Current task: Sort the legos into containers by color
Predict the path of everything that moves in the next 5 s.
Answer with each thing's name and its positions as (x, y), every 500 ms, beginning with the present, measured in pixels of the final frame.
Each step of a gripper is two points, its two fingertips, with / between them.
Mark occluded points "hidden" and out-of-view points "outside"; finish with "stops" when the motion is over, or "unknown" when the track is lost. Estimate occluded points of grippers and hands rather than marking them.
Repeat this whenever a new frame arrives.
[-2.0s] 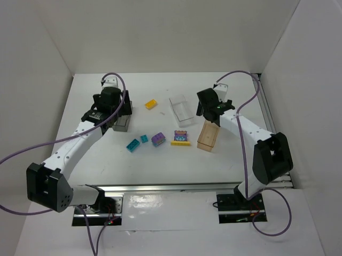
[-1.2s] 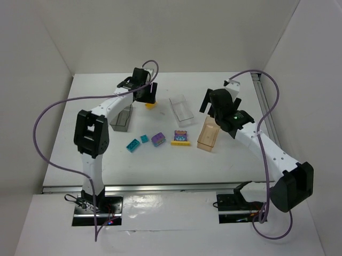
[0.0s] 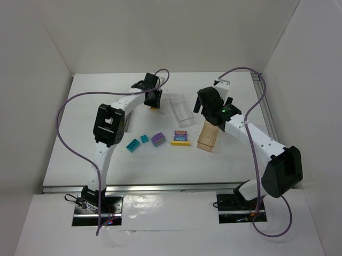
short yellow brick: (154, 106) (151, 108) (173, 108) (180, 110) (180, 115) stops
long teal brick: (133, 145) (133, 145) (133, 145) (133, 145) (133, 145) (133, 145) (133, 145) (134, 149) (135, 146) (122, 108) (121, 116)
robot's left gripper: (152, 106)/(157, 107) (150, 108)/(154, 109) (173, 106)/(177, 106) (176, 107)/(188, 106) (149, 111)/(161, 111) (123, 140)/(140, 139) (127, 142)/(142, 141) (130, 146)/(139, 145) (132, 142)/(136, 142) (119, 104)/(123, 103) (123, 111)/(134, 109)
robot's right gripper: (201, 107)/(219, 112) (203, 111)/(221, 116) (214, 110)/(233, 117) (222, 108)/(242, 115) (221, 111)/(240, 118) (218, 113)/(237, 119) (217, 114)/(236, 120) (217, 114)/(236, 120) (217, 115)/(235, 121) stops

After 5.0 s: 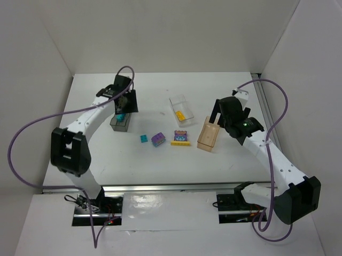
small square teal brick: (144, 139) (144, 139) (144, 132) (127, 113) (123, 124) hidden (123, 124) hidden hidden hidden hidden
purple studded brick: (158, 139) (158, 139) (158, 139) (158, 139) (158, 139) (158, 139) (158, 139) (158, 139) (159, 139) (162, 133) (166, 126)
rounded teal brick: (159, 141) (159, 141) (159, 141) (159, 141) (159, 141) (159, 141) (159, 141) (159, 141) (159, 141) (161, 135) (163, 128)
robot's left gripper: (124, 113)/(136, 111) (135, 140)/(147, 137) (141, 135)/(145, 134) (122, 113)/(126, 111) (124, 116)/(141, 114) (135, 128)/(152, 129) (113, 122)/(130, 117) (113, 124)/(130, 119) (112, 126)/(130, 121) (112, 127)/(129, 122) (132, 128)/(144, 126)
robot's right gripper: (215, 117)/(234, 122) (211, 120)/(229, 125) (210, 121)/(229, 126) (210, 122)/(228, 127) (209, 123)/(228, 128) (194, 132)/(213, 133) (150, 134)/(168, 137) (150, 134)/(165, 139) (154, 137)/(163, 141) (156, 136)/(163, 139) (165, 123)/(171, 124)

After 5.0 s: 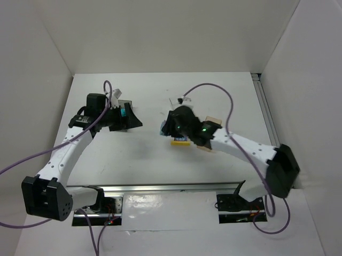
purple studded brick: (166, 127) (162, 122) (160, 126) (160, 127) (188, 122) hidden hidden (208, 139) hidden (208, 139) (208, 139)
rounded teal brick: (164, 129) (156, 125) (154, 129) (153, 130) (142, 117) (126, 116) (121, 116) (121, 119) stops
robot's left gripper: (127, 127)/(140, 124) (149, 127)/(152, 127) (152, 128)/(153, 131) (153, 128)/(154, 129) (147, 118)/(149, 117) (121, 115)/(124, 114) (114, 116)/(117, 115) (108, 115)/(122, 109) (119, 108)/(134, 105) (122, 114)/(137, 111) (126, 119)/(140, 116)
robot's right gripper: (163, 129)/(170, 130) (163, 124)/(166, 122) (161, 130)/(163, 127) (160, 132)/(162, 130) (177, 123)/(182, 124) (202, 123)/(208, 126) (207, 128)/(214, 131) (204, 131)/(219, 136) (172, 132)/(190, 130) (172, 137)/(189, 136) (174, 137)/(186, 137)

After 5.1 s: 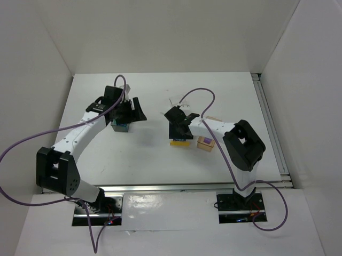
long yellow plate: (181, 143) (175, 137) (174, 137) (173, 137) (173, 138) (172, 137) (160, 134) (171, 118) (180, 105) (177, 104) (179, 109)
purple brick with printed pattern: (181, 137) (176, 131) (175, 131) (174, 132) (174, 132) (173, 131) (183, 126) (193, 126) (198, 127) (183, 133) (181, 135)
robot's left gripper: (131, 122)/(145, 119) (152, 146)/(161, 142) (158, 134)/(165, 131) (162, 136)/(167, 134) (163, 136)/(166, 135) (163, 135)/(165, 134) (151, 135)/(155, 134) (169, 97)/(172, 96) (171, 100)/(183, 97) (169, 125)/(177, 122) (173, 129)/(179, 126)
robot's right gripper: (174, 137)/(186, 137) (170, 129)/(182, 131) (169, 130)/(181, 131) (167, 130)/(180, 132) (167, 130)/(179, 132) (169, 127)/(181, 130) (178, 120)/(191, 124) (196, 120)/(209, 125) (196, 121)/(209, 125) (180, 131)/(192, 129) (178, 133)/(189, 130)

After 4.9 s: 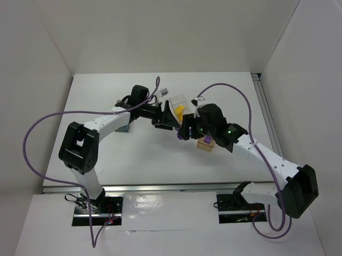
purple brick with printed pattern: (181, 135) (180, 136) (178, 137) (172, 138) (172, 139) (170, 140) (171, 141) (173, 142) hidden (212, 132) (212, 127)
purple brick with orange markings: (180, 130) (178, 131) (174, 133) (169, 133) (169, 135) (166, 134) (163, 130) (165, 120) (172, 117) (192, 117) (204, 131)
robot's left gripper: (173, 129)/(179, 126) (175, 128)/(180, 126) (171, 131)/(171, 131) (161, 133)/(169, 129) (164, 140)/(171, 135) (169, 137)/(170, 135) (167, 136)/(169, 134) (162, 125)/(164, 124) (168, 120)/(172, 119) (188, 120)/(191, 120) (200, 132)/(204, 132)
robot's right gripper: (178, 133)/(190, 130) (176, 133)/(188, 130) (173, 137)/(184, 134) (169, 137)/(180, 133) (168, 137)/(179, 134) (166, 139)/(178, 135) (166, 139)/(178, 135) (172, 141)/(183, 137) (194, 125)/(207, 126) (205, 121)/(223, 125) (233, 109)/(250, 121)

